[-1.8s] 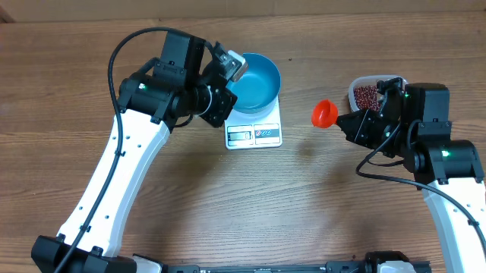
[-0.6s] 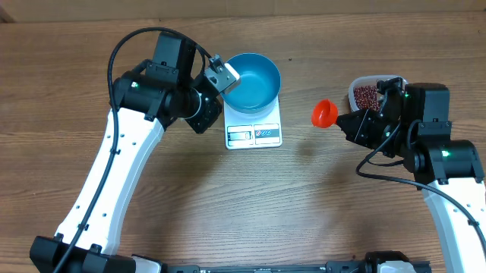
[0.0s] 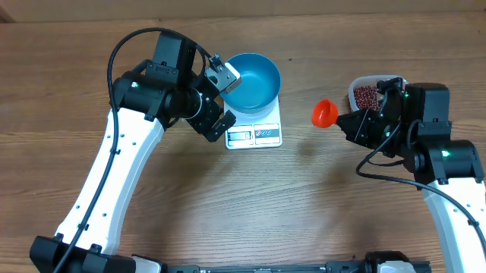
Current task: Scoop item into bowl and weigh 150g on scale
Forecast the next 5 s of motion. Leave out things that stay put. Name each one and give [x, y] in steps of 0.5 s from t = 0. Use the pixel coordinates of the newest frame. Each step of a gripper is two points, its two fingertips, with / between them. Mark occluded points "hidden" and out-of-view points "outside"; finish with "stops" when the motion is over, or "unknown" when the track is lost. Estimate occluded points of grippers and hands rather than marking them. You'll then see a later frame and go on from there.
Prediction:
red measuring scoop: [328, 114] [328, 113] [358, 103] [389, 93] [405, 90] [409, 87] [404, 91] [395, 98] [392, 98] stops
robot's right gripper: [340, 121]/[340, 121] [340, 119]/[340, 119] [383, 104]/[383, 104] [414, 96]/[414, 96] [416, 94]/[416, 94] [418, 93]/[418, 93] [413, 92]/[414, 92] [403, 101]/[404, 101] [385, 104]/[385, 104] [384, 103]/[384, 103] [403, 100]/[403, 100]

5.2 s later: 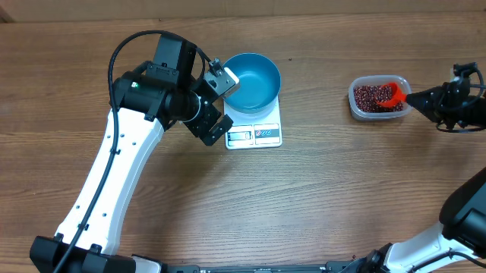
red measuring scoop: [391, 95] [368, 82] [310, 77] [278, 75] [261, 71] [264, 68] [267, 72] [269, 77] [340, 55] [394, 70] [389, 80]
robot's right gripper: [407, 99]/[407, 99] [389, 88]/[389, 88] [323, 79]/[323, 79] [280, 73]/[280, 73] [265, 79]/[265, 79] [268, 76]/[268, 76] [264, 81]/[264, 81] [277, 85]/[277, 85] [350, 59]/[351, 59] [401, 69]/[401, 69] [395, 90]/[395, 90]

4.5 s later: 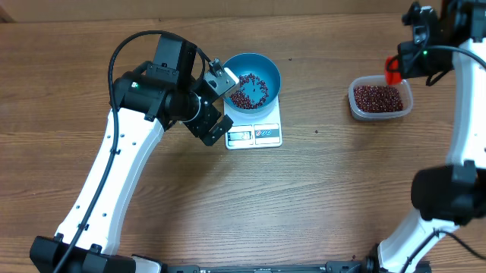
red measuring scoop: [394, 70] [389, 80] [384, 90] [380, 100] [379, 98] [379, 95] [380, 88] [365, 76] [318, 76] [284, 75] [264, 73]
robot's right gripper: [401, 69]/[401, 69] [395, 90]/[395, 90] [393, 89]/[393, 89] [377, 96]/[377, 96] [384, 92]/[384, 92] [397, 91]/[397, 91] [404, 89]/[404, 89] [386, 77]/[386, 77] [334, 75]/[335, 75] [304, 75]/[304, 75] [278, 68]/[278, 68]

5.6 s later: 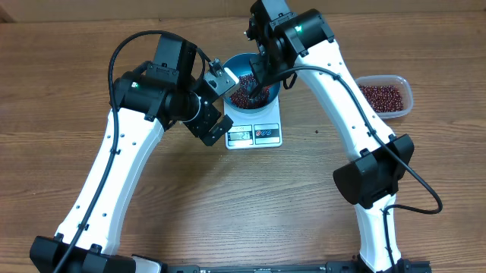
red measuring scoop: [264, 80] hidden hidden [312, 67] [409, 68] [398, 92] [384, 99] [376, 99] [372, 99] [375, 96] [379, 92]
robot's right gripper: [268, 75]/[268, 75] [267, 72]/[267, 72] [266, 73]/[266, 73] [331, 53]/[331, 53] [420, 67]/[420, 67] [406, 88]/[406, 88] [391, 96]/[391, 96] [381, 94]/[381, 94] [376, 95]/[376, 95] [384, 94]/[384, 94] [403, 94]/[403, 94]

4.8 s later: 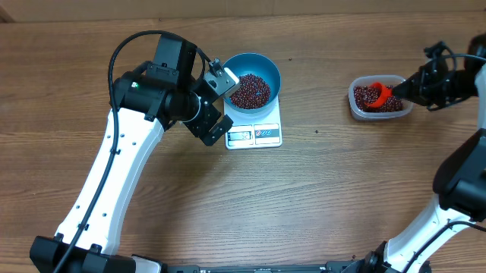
red measuring scoop: [378, 95] [380, 88] [366, 81] [317, 80] [276, 68] [261, 71] hidden hidden hidden [372, 50] [409, 81]
robot's right gripper: [395, 93]/[395, 93] [407, 91]/[407, 91] [385, 84]/[385, 84] [338, 78]/[338, 78] [294, 62]/[295, 62] [267, 72]/[267, 72] [268, 64]/[268, 64] [266, 66]/[267, 66] [271, 64]/[271, 64] [382, 53]/[382, 53] [416, 80]/[416, 80]

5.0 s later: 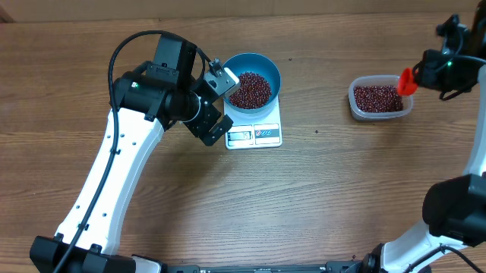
red measuring scoop: [409, 81] [398, 93] [388, 98] [377, 100] [372, 100] [377, 98] [382, 95] [380, 90] [346, 81] [312, 73] [273, 62]
robot's right gripper: [416, 80]/[416, 80] [406, 90]/[406, 90] [391, 97]/[391, 97] [380, 99]/[380, 99] [377, 98]/[377, 98] [383, 98]/[383, 99] [405, 97]/[405, 97] [404, 93]/[404, 93] [376, 82]/[376, 82] [333, 73]/[333, 73] [292, 60]/[292, 60]

